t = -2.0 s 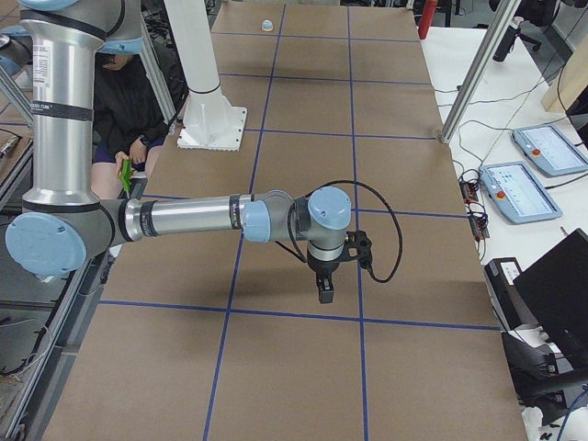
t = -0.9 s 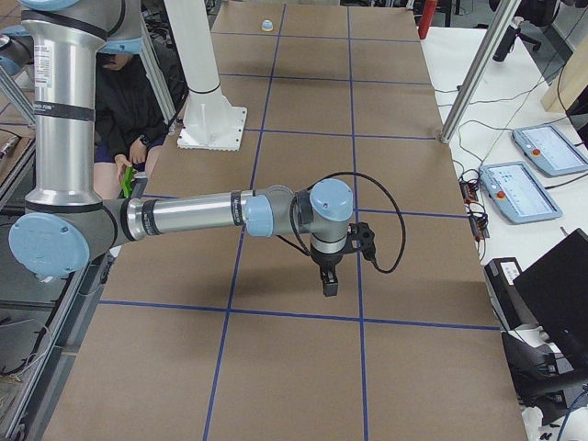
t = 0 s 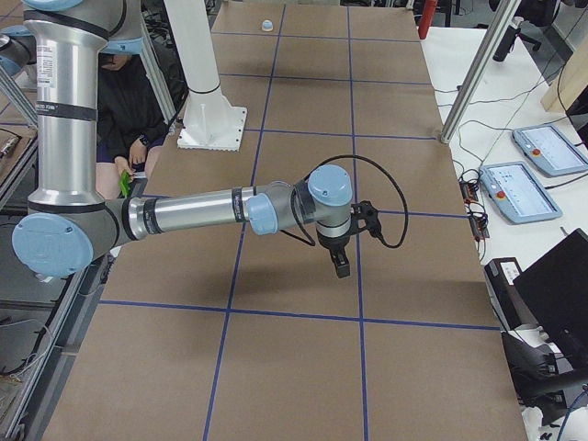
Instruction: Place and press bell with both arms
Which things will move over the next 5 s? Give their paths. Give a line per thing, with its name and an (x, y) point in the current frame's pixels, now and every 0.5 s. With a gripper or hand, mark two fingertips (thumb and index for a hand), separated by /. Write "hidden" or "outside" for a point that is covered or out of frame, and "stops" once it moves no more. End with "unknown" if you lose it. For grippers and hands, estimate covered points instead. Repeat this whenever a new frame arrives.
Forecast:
robot's left gripper: outside (312, 1)/(309, 8) (300, 14)/(295, 21) (283, 23)/(279, 30) (273, 27)/(269, 33) (266, 29)/(262, 35) (259, 30)/(255, 36) stops
robot's right gripper: (331, 244)/(341, 272) (332, 225)/(340, 251) stops

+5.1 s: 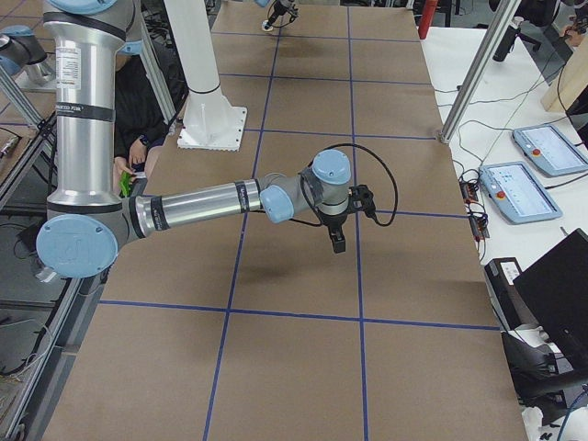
small blue and white bell: (267, 26) (267, 26) (267, 26) (270, 25) (279, 25) (302, 28) (319, 45) (336, 62) (345, 80) (344, 98) (344, 117)
robot's left gripper: (258, 32)/(254, 38) (259, 33)/(254, 39) (258, 34)/(254, 39) (259, 34)/(255, 38) (268, 33)/(265, 38) (294, 34)/(291, 39) (317, 39)/(316, 45) (332, 59)/(333, 66) (339, 91)/(340, 99) (339, 113)/(342, 122) (334, 124)/(337, 133)

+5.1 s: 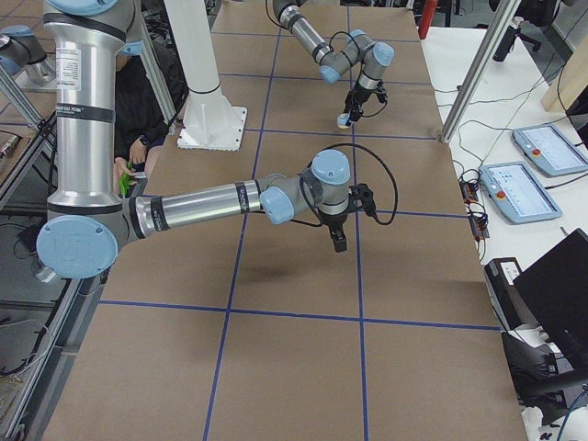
robot's left gripper: (333, 125)/(336, 134) (329, 128)/(332, 137) (328, 131)/(330, 140) (333, 125)/(337, 137) (350, 102)/(355, 111) (356, 64)/(357, 71) (344, 30)/(341, 37) (323, 7)/(319, 14) outside/(308, 6) stops
robot's right gripper: (330, 222)/(339, 248) (330, 223)/(338, 248) (330, 223)/(338, 248) (332, 220)/(340, 246) (340, 203)/(347, 228) (344, 168)/(348, 191) (342, 137)/(344, 158) (334, 115)/(335, 134) (329, 103)/(328, 118) (333, 111)/(333, 118) (343, 121)/(343, 121)

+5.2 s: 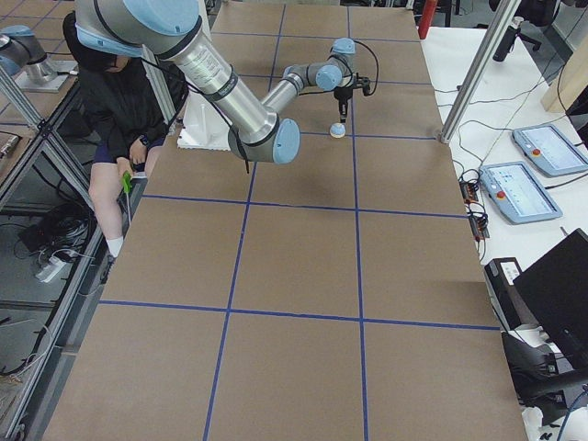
hand on the left: (132, 174)/(122, 179) (134, 174)/(124, 181) (136, 174)/(126, 183) (136, 174)/(126, 183) (133, 174)/(123, 181) (130, 174)/(121, 179) outside outside outside outside (118, 165)/(109, 176)
robot's right gripper: (342, 122)/(342, 122) (340, 124)/(340, 124) (338, 125)/(338, 125) (337, 125)/(337, 125) (342, 114)/(342, 114) (354, 119)/(355, 126) (367, 138)/(372, 156) (366, 192)/(378, 215) (335, 252)/(347, 281) (321, 265)/(329, 296) (320, 266)/(327, 297)

